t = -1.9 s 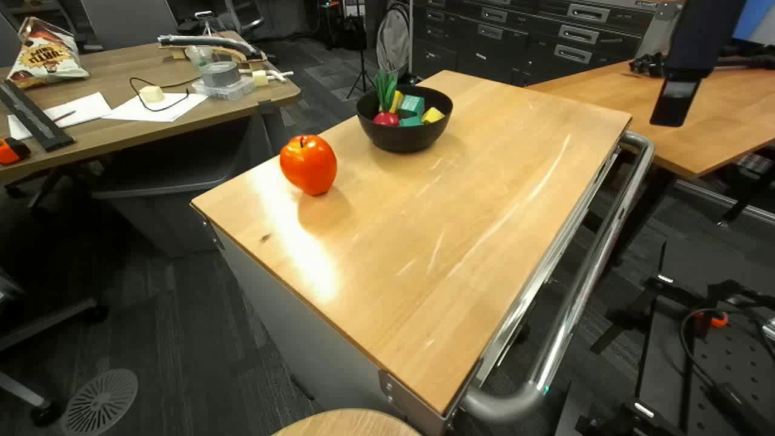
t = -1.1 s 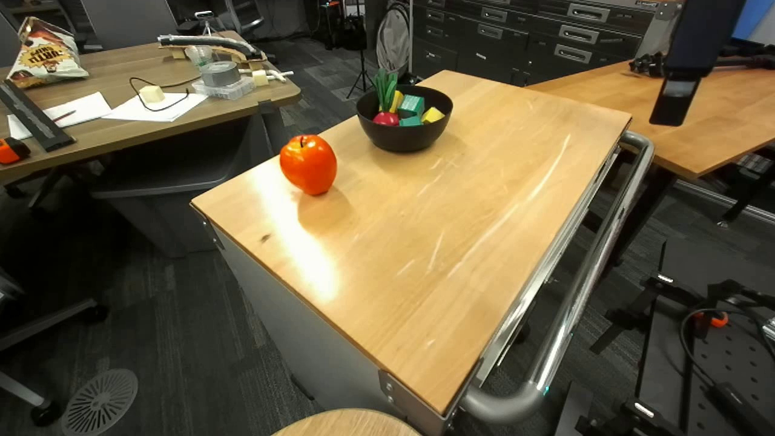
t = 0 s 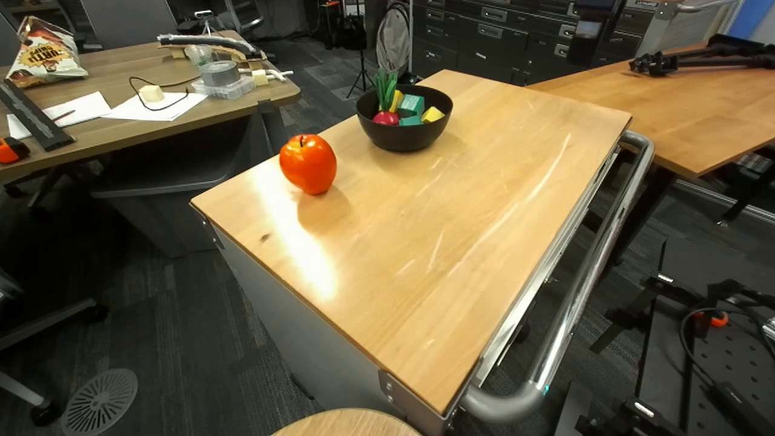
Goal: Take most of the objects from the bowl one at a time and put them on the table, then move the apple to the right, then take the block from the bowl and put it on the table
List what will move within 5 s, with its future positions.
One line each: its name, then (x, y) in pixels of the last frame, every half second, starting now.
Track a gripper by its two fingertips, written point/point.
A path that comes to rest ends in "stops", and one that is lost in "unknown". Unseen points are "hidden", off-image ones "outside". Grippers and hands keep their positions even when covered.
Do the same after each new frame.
red toy radish with green leaves: (386, 107) (386, 107) (386, 107) (386, 107) (386, 107) (386, 107) (386, 108) (385, 106) (410, 48) (444, 15) (440, 67)
gripper: (596, 42)/(577, 67) outside/(476, 13) (454, 4)/(420, 24) (449, 9)/(415, 29) (427, 51)/(396, 70) (402, 67)/(370, 82) (387, 91)/(374, 98) (381, 94)/(380, 94) (403, 20)/(401, 21) outside (439, 48)/(437, 48)

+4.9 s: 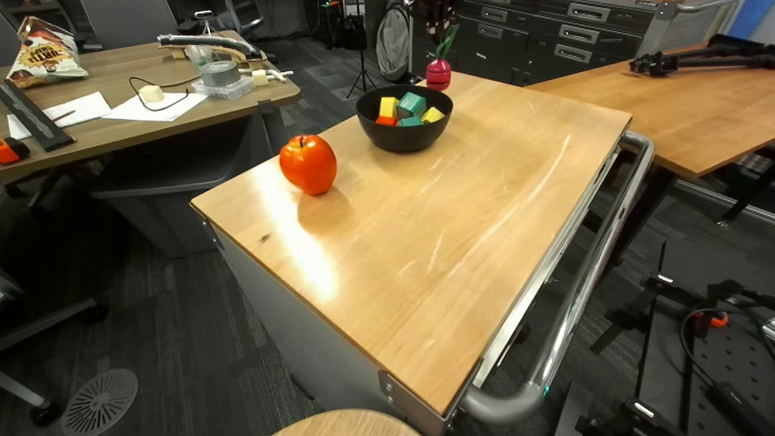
gripper: (439, 42)/(437, 43) (443, 58)/(437, 61) (424, 22)/(391, 23) (411, 24)/(367, 24) (421, 15)/(383, 27) (421, 26)/(383, 39) (439, 53)/(413, 67) (426, 71)/(397, 85) (428, 92)/(398, 107) (430, 95)/(400, 110) (424, 104)/(408, 113)

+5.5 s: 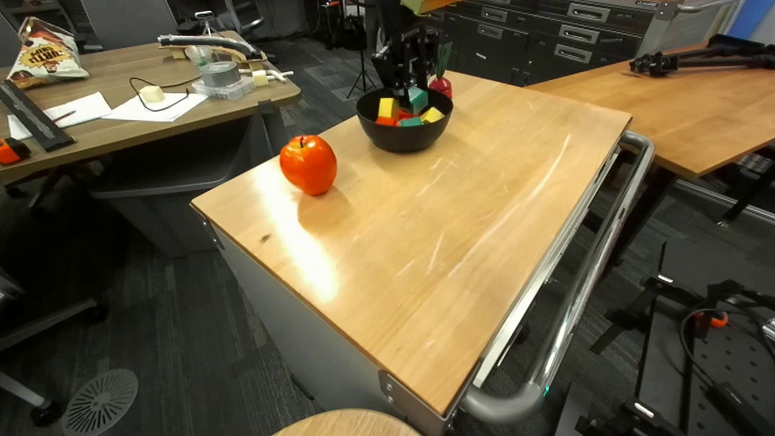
teal rectangular block: (414, 99) (419, 47) (455, 80) (476, 111) (477, 119) stops
small teal block: (411, 125) (411, 125) (411, 125) (411, 125) (411, 125) (411, 125) (411, 125) (411, 125) (411, 125) (413, 125) (435, 107)
gripper: (423, 98)/(407, 108) (429, 21)/(409, 25) (476, 65)/(456, 63) (486, 116)/(467, 116) (489, 91)/(455, 90) (430, 45)/(391, 44) (403, 64)/(363, 65) (429, 97)/(388, 101) (432, 125)/(388, 128) (423, 143)/(399, 145) (418, 127)/(399, 127)

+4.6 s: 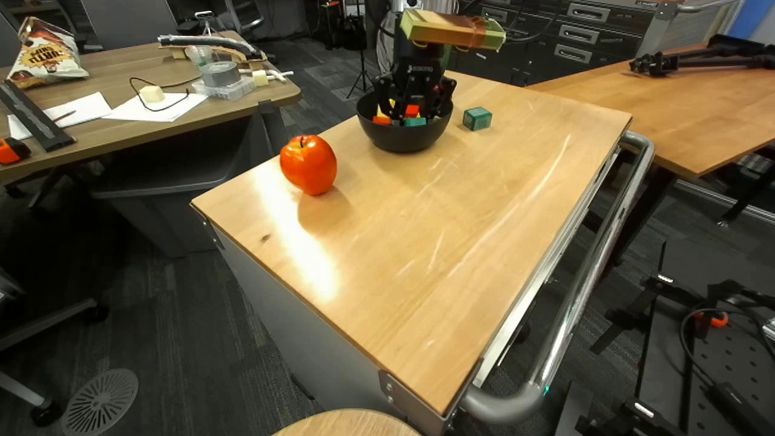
small teal block: (414, 125) (440, 102) (466, 79) (484, 76) (483, 102) stops
gripper: (420, 143)/(401, 144) (419, 117)/(399, 116) (461, 52)/(443, 51) (487, 91)/(470, 91) (497, 96)/(468, 97) (490, 52)/(447, 52) (420, 46)/(376, 47) (417, 68)/(373, 71) (407, 109)/(367, 116) (405, 102)/(371, 116) (403, 109)/(371, 127)

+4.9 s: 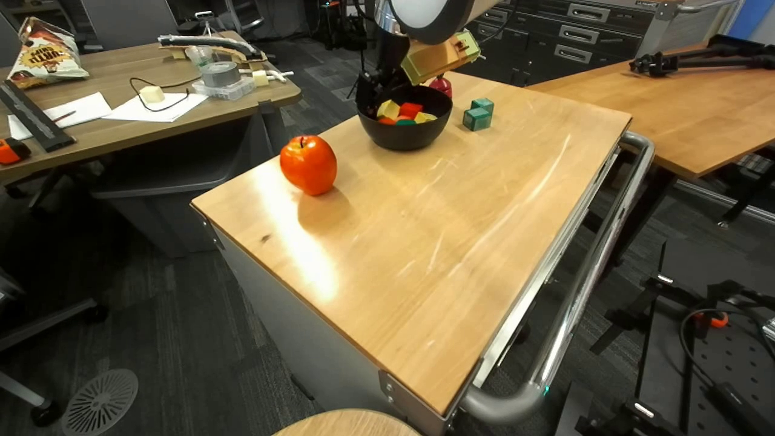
yellow prism block: (389, 111) (387, 111) (391, 103) (422, 82) (487, 98) (496, 127) (488, 142) stops
gripper: (404, 105)/(372, 123) (398, 116)/(374, 130) (394, 116)/(374, 127) (426, 86)/(403, 95) (509, 108)/(484, 113) (504, 147)/(478, 149) (500, 144)/(462, 143) (492, 105)/(451, 99) (462, 58)/(418, 47) (432, 76)/(386, 76) (424, 99)/(379, 102)

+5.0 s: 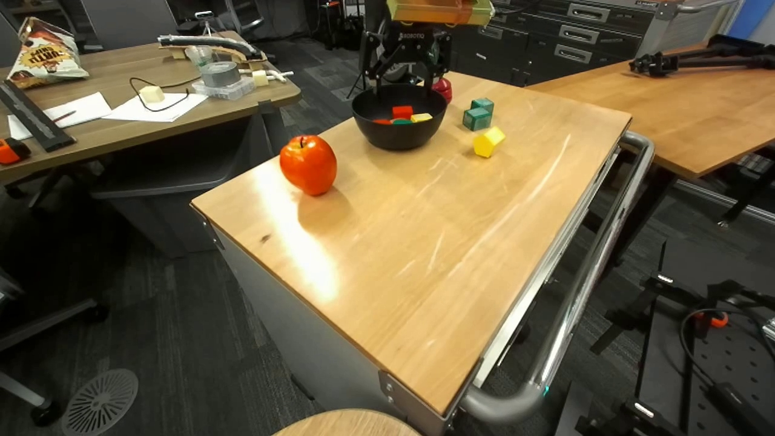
red block: (402, 114) (402, 114) (404, 108) (419, 104) (461, 103) (503, 104) (524, 126) (518, 146) stops
gripper: (424, 99)/(379, 102) (426, 111)/(385, 115) (417, 117)/(396, 120) (422, 88)/(402, 91) (454, 69)/(435, 74) (519, 110)/(500, 109) (541, 117)/(522, 116) (551, 105)/(514, 116) (512, 31)/(477, 44) (430, 43)/(395, 56) (433, 58)/(400, 72)

